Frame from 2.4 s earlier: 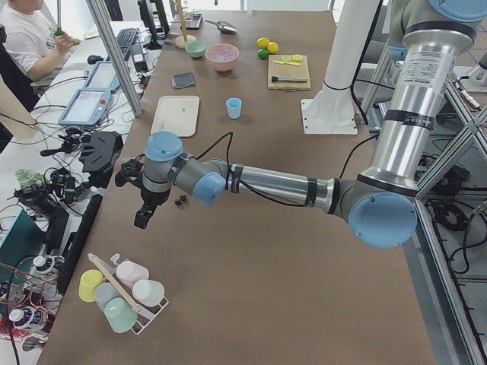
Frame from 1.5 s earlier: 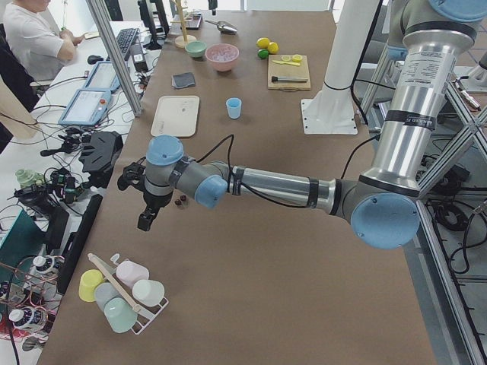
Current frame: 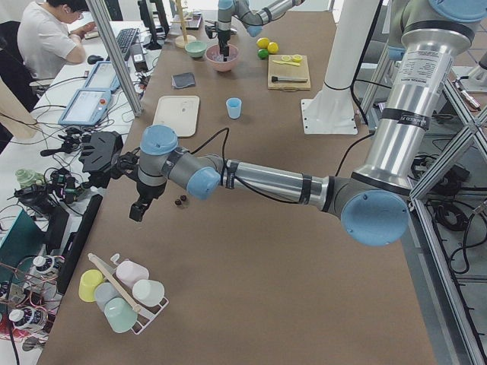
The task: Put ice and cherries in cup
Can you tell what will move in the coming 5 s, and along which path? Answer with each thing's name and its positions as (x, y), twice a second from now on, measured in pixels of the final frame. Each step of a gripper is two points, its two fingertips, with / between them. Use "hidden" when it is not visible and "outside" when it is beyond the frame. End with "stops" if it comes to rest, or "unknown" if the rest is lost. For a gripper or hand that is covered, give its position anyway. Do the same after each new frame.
clear ice cube: (224, 58) (224, 58) (224, 57) (221, 54) (220, 61) (219, 73) (222, 82) (226, 90) (229, 97) (231, 101) hidden
robot's left gripper: (138, 219)/(154, 199) (138, 220)/(154, 199) (138, 221)/(154, 201) (139, 222)/(154, 201) (138, 220)/(154, 200) (137, 217)/(153, 197) (144, 210)/(160, 192) stops
robot's right gripper: (221, 58)/(217, 51) (220, 59)/(217, 53) (219, 59)/(217, 56) (217, 55)/(216, 52) (212, 49)/(211, 47) (217, 75)/(217, 72) (229, 92)/(229, 88) (225, 92)/(224, 89) (224, 95)/(224, 91) (228, 98)/(227, 95) (226, 98)/(225, 89)

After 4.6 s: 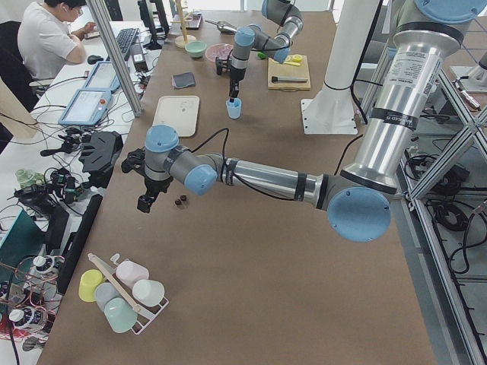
robot's right gripper: (228, 99)/(227, 94) (223, 93)/(222, 84) (219, 63)/(216, 55) (217, 55)/(213, 47) (221, 53)/(217, 46) (226, 56)/(222, 49) (229, 57)/(224, 51) (228, 58)/(225, 54) (227, 55)/(224, 52) (220, 54)/(217, 51) (225, 78)/(223, 74)

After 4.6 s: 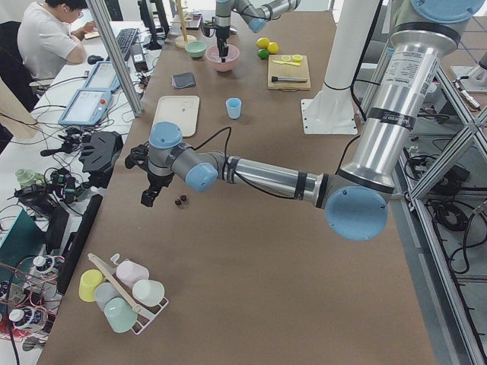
robot's left gripper: (150, 205)/(165, 187) (151, 201)/(165, 184) (152, 198)/(167, 181) (153, 199)/(167, 182) (153, 201)/(168, 184) (152, 198)/(166, 181) (158, 200)/(171, 183) (170, 204)/(182, 188) (175, 206)/(186, 191) (176, 205)/(187, 192) (178, 202)/(183, 196)
robot's right gripper: (219, 59)/(217, 55) (228, 84)/(226, 79) (235, 94)/(233, 89) (233, 96)/(232, 90) (233, 97)/(232, 91) (233, 98)/(230, 87) (218, 65)/(216, 56) (214, 23)/(210, 16) (224, 8)/(219, 2) (230, 4)/outside (232, 2)/outside

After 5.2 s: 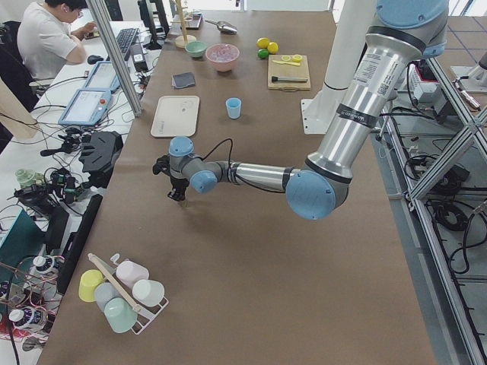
pair of dark cherries: (180, 199) (192, 164) (204, 129) (215, 101) (222, 102) (228, 103) hidden hidden hidden hidden hidden
robot's left gripper: (177, 200)/(181, 195) (174, 171)/(177, 166) (192, 117)/(194, 112) (218, 98)/(219, 94) (226, 97)/(227, 93) (229, 99)/(230, 93) (227, 102)/(230, 89) (204, 117)/(207, 101) (164, 175)/(172, 157) (163, 228)/(175, 204) (204, 238)/(214, 213)

